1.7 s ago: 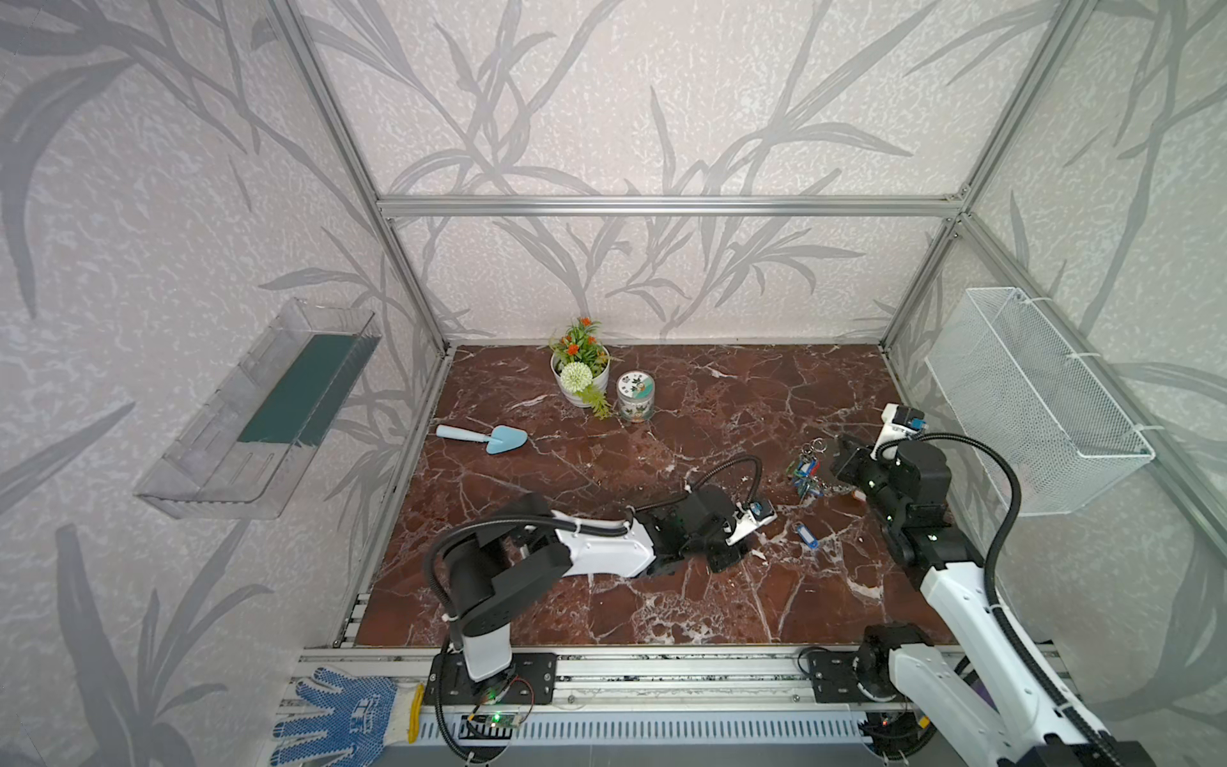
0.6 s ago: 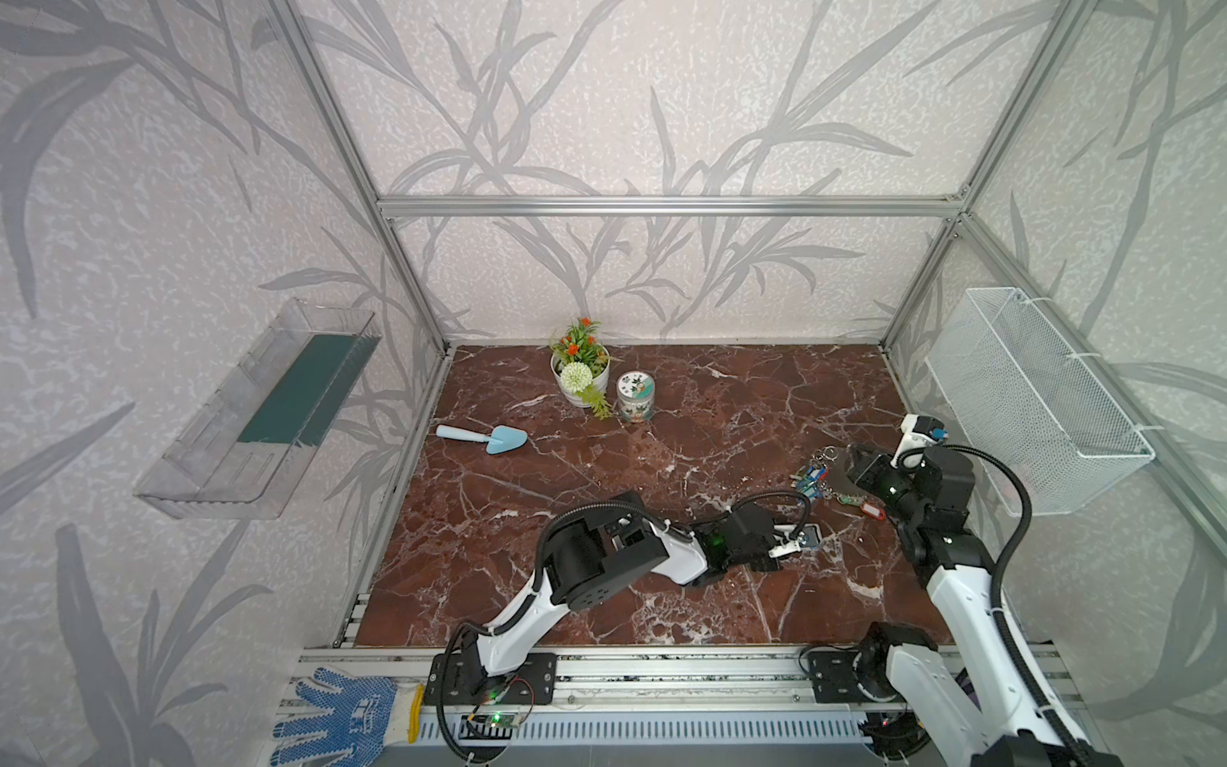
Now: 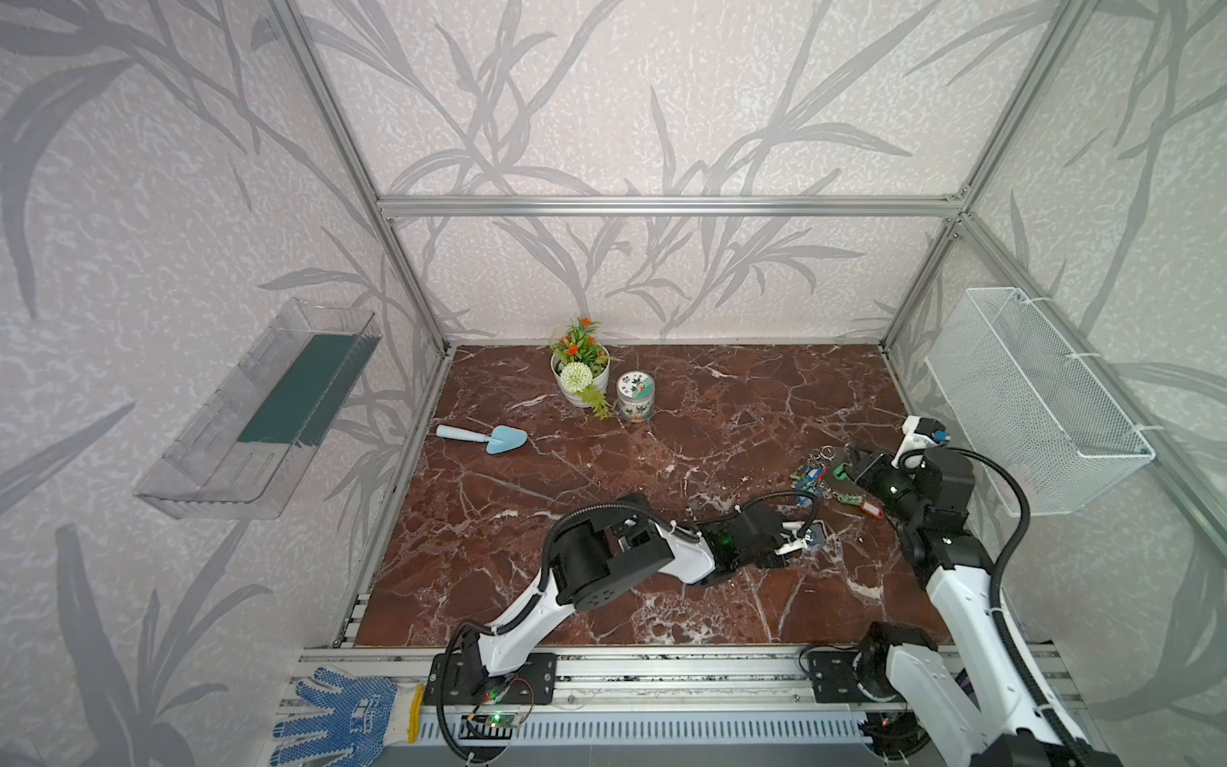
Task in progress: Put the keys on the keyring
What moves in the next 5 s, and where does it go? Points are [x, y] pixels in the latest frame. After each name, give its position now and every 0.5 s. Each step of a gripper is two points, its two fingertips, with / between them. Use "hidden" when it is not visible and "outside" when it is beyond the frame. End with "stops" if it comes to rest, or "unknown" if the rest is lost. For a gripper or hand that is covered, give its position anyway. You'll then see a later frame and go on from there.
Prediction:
keyring with coloured key tags: [830, 479] [832, 479] [832, 479] [829, 483] [815, 497] [790, 511] [752, 509] [782, 488] [810, 472] [817, 465] [821, 463]
key with blue tag: [813, 535] [813, 532] [809, 531] [805, 531] [804, 533] [803, 535] hidden [786, 541] stops
left gripper: [803, 545]/[801, 533] [805, 540]/[803, 530] [801, 541]/[800, 532] [781, 545]/[782, 537] [741, 546]/[746, 538] [713, 541]/[719, 530] [692, 535]/[698, 523] [720, 545]/[727, 531] [754, 552]/[765, 536] [774, 554]/[787, 537] [773, 555]/[786, 541]
right gripper: [853, 464]/[851, 470] [850, 463]/[848, 468] [848, 462]/[846, 468] [845, 475]/[843, 481] [837, 508]/[835, 514] [807, 516]/[805, 522] [755, 491]/[754, 497] [798, 462]/[796, 468] [835, 443]/[833, 449] [843, 435]/[841, 441] [846, 431]/[844, 437]

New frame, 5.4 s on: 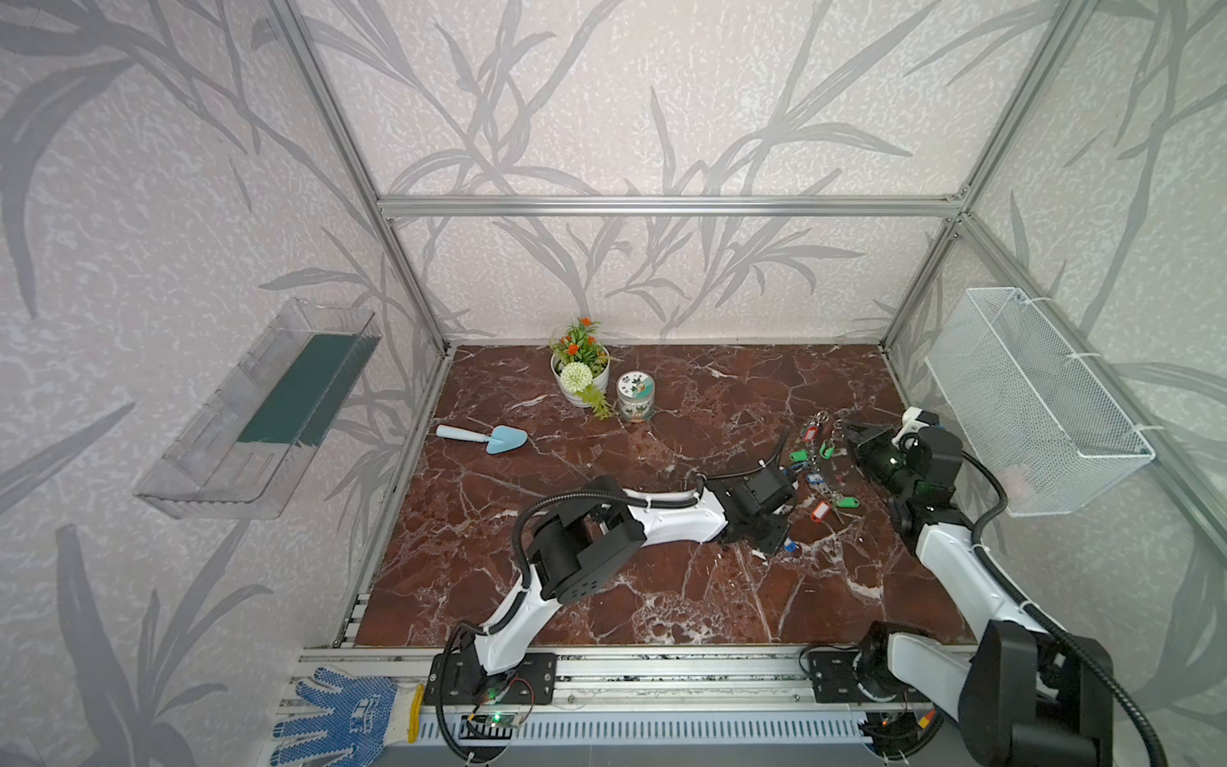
keyring with coloured key tags: [822, 462] [822, 462] [820, 465] [789, 484] [754, 506] stops
key with blue tag: [788, 545] [787, 546] [776, 550] [740, 538] [694, 523] [667, 537] stops
left gripper: [774, 554]/[786, 541] [774, 552]/[782, 543] [765, 555]/[771, 548] [727, 542]/[731, 536] [681, 529]/[683, 524] [656, 550]/[660, 544] stops
right gripper: [846, 430]/[844, 435] [846, 430]/[844, 435] [842, 433]/[840, 439] [812, 453]/[810, 458] [779, 474]/[777, 479] stops

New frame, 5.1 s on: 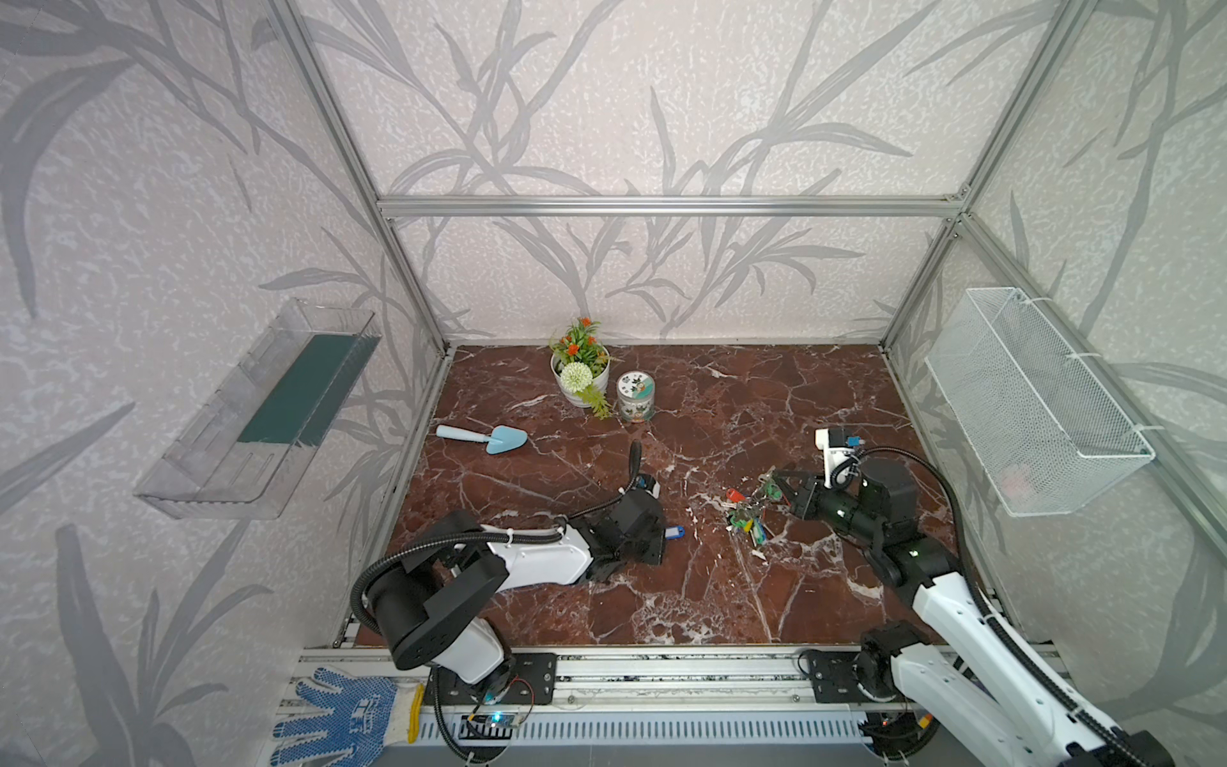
keyring with coloured key tags: [754, 506] [754, 506] [753, 505] [734, 506] [716, 514] [713, 521] stops
key with blue tag: [671, 533] [670, 532] [669, 531] [677, 523] [685, 523] hidden hidden hidden hidden hidden [714, 503]
left gripper: [660, 548]/[663, 535] [660, 544]/[662, 535] [660, 529]/[661, 523] [668, 517]/[668, 511] [684, 516]/[684, 510] [700, 507]/[700, 501] [715, 495]/[715, 489] stops
right gripper: [776, 474]/[774, 479] [775, 472]/[773, 478] [772, 470]/[770, 476] [753, 470]/[752, 476] [733, 479]/[731, 485] [724, 486]/[723, 492] stops

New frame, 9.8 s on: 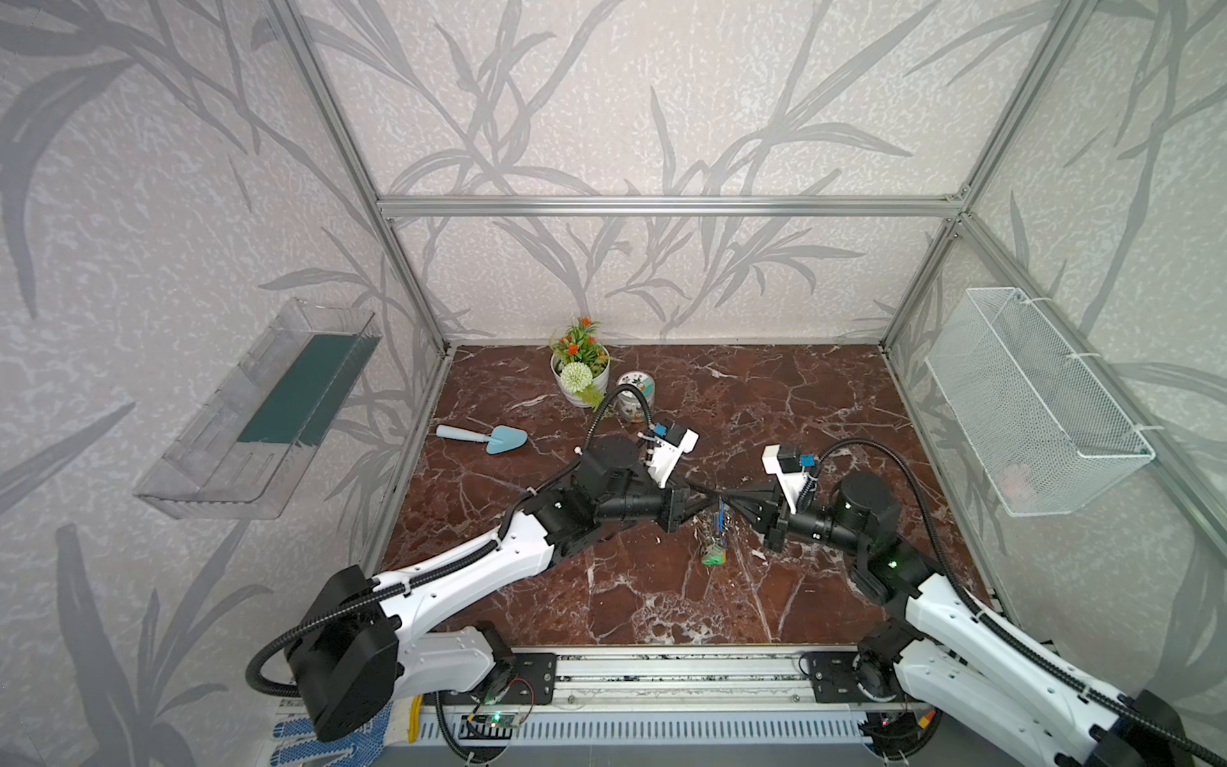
left gripper: [717, 499]/[717, 493] [717, 497]/[717, 491] [716, 497]/[716, 491] [714, 498]/[714, 492] [711, 497]/[711, 491] [706, 493]/[706, 486] [704, 492]/[704, 484] [705, 494]/[705, 487] [702, 498]/[702, 488] [681, 514]/[683, 502] [673, 503]/[680, 493]

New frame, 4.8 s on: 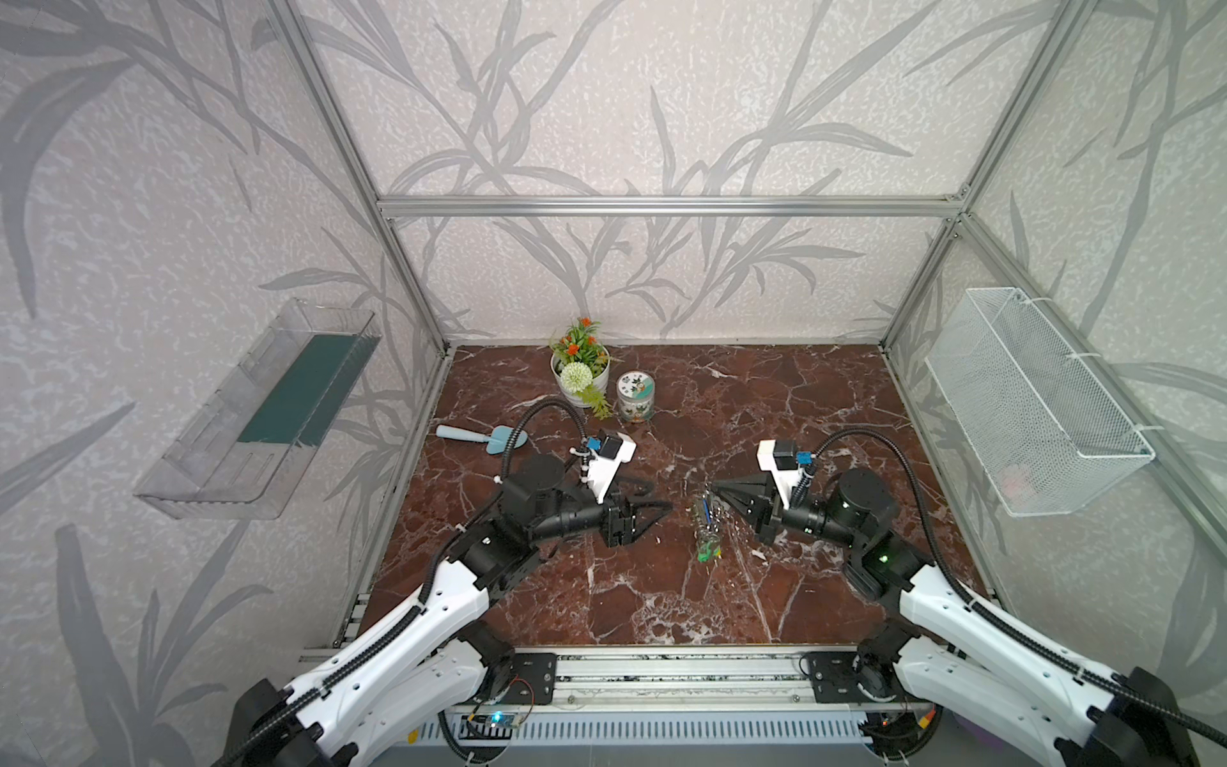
key with blue tag: [707, 508] [694, 512] [694, 510] [696, 508] [698, 506] [696, 504] [691, 502] [685, 498] stops
left gripper: [665, 514]/[673, 502] [683, 491]/[688, 481] [692, 504]/[694, 485] [697, 499]/[698, 484] [702, 493]/[702, 483] [702, 490]/[702, 484] [698, 489]/[698, 483] [695, 485]/[695, 479] stops

